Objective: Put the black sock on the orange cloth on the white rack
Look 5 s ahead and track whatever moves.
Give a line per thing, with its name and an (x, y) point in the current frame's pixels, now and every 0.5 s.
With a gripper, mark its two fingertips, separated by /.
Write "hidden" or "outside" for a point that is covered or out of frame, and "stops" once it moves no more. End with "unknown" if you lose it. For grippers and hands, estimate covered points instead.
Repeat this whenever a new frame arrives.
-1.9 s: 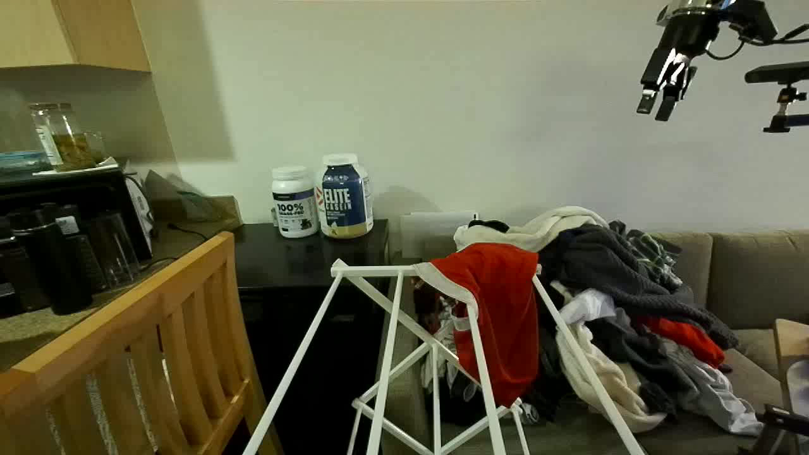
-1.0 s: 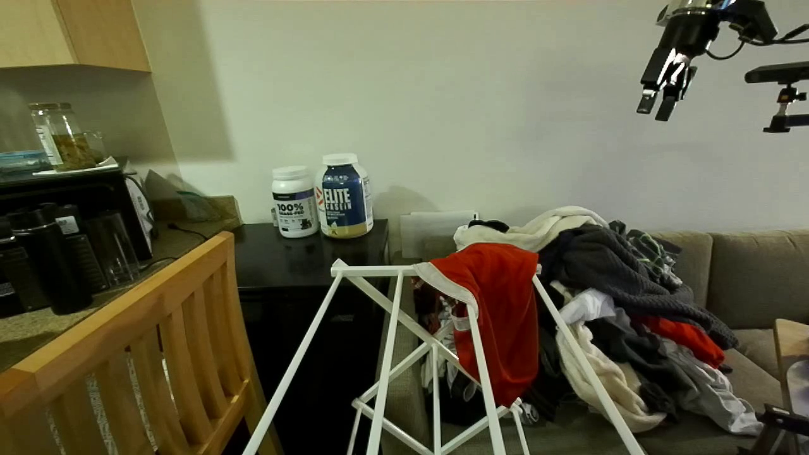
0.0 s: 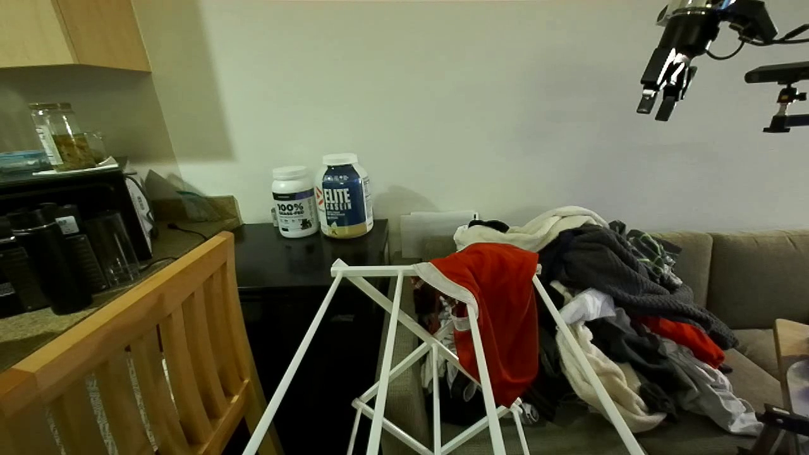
gripper: (661, 121)/(643, 115) (653, 127)/(634, 122) (616, 158)/(595, 158) (595, 182)/(572, 185) (581, 197)/(556, 202) (573, 204)/(549, 211) (563, 208)/(540, 217) (545, 213)/(523, 223) (522, 217)/(501, 227) (509, 222)/(489, 232) (501, 224)/(489, 231)

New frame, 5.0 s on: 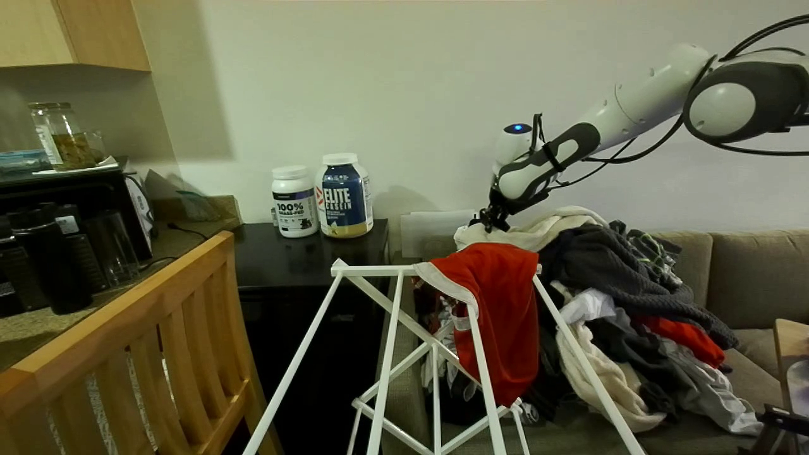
black sock: (488, 226) (493, 218) (498, 205) (505, 196) (516, 195) (534, 203) (550, 218) (553, 226) stops
gripper: (501, 224)/(489, 231) (496, 226)/(493, 228) (497, 208)/(494, 209) (508, 199)/(505, 200) (526, 196)/(524, 196) (550, 203)/(548, 204) (562, 221)/(560, 223) (564, 225)/(556, 233) (563, 199)/(546, 211) (573, 198)/(554, 208) (581, 212)/(558, 221)

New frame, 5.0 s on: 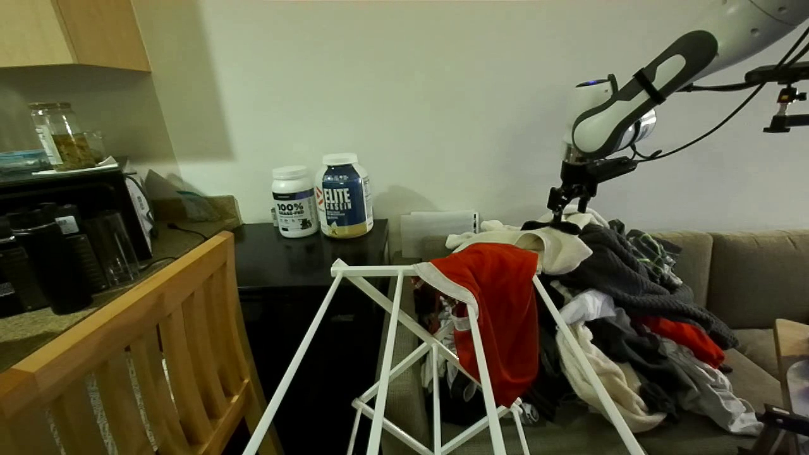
gripper: (581, 212)/(558, 221) (579, 219)/(566, 224) (572, 222)/(571, 223) (563, 219)/(552, 223) (566, 218)/(544, 225) (567, 216)/(542, 224) (566, 216)/(545, 222) (568, 223)/(545, 229) (562, 230)/(550, 234) (561, 229)/(547, 234) (554, 227)/(538, 234)

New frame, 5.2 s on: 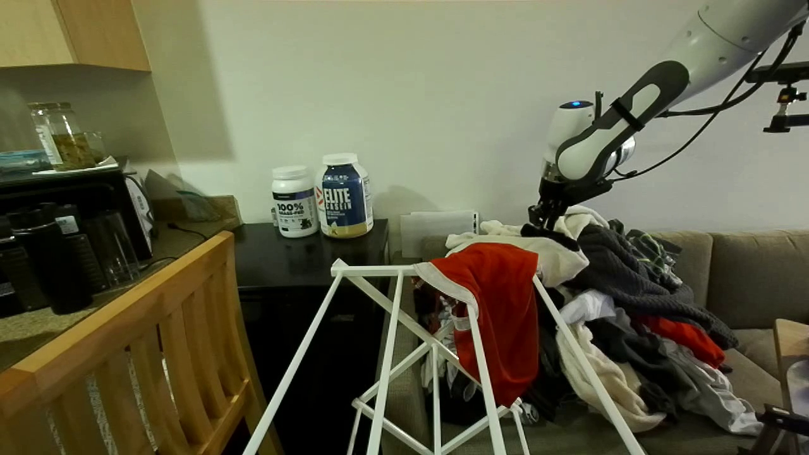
gripper: (550, 229)/(538, 234) (544, 232)/(543, 232) (543, 229)/(543, 229) (539, 216)/(539, 216) (546, 201)/(544, 202) (558, 201)/(547, 205) (563, 208)/(544, 217) (556, 218)/(538, 229) (545, 225)/(530, 235) (535, 230)/(529, 234) (532, 230)/(531, 230)

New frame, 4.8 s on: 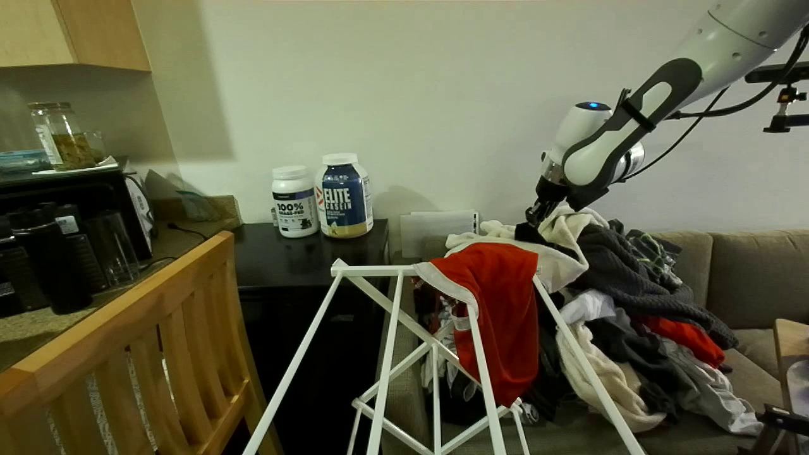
black sock: (540, 238) (539, 233) (544, 226) (557, 228) (570, 231) (594, 236) (605, 235) (602, 232) (595, 230) (584, 224) (554, 224)
gripper: (532, 231)/(531, 231) (533, 223)/(532, 223) (542, 211)/(541, 212) (555, 209)/(554, 209) (570, 210)/(570, 211) (591, 213)/(591, 213) (602, 210)/(603, 210) (594, 207)/(595, 207) (589, 203)/(590, 203) (577, 192)/(578, 192) (550, 191)/(551, 192)

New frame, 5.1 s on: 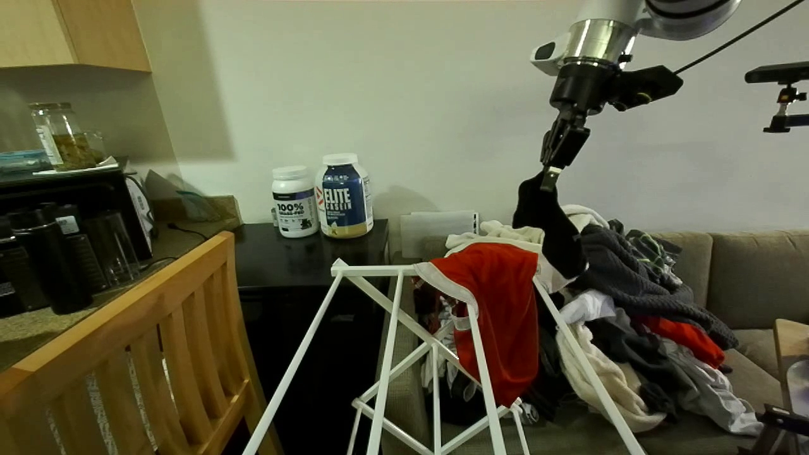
black sock: (550, 224) (520, 228) (511, 233) (498, 234) (492, 240) (492, 245) (492, 246) (501, 283) stops
gripper: (543, 192)/(544, 192) (505, 200)/(506, 200) (494, 209)/(495, 210) (476, 214)/(476, 214) (469, 224)/(469, 226) (470, 224)/(472, 232) (480, 209)/(479, 218) (500, 207)/(509, 211) (504, 196)/(513, 198) (526, 184)/(523, 184) (578, 167)/(568, 172)

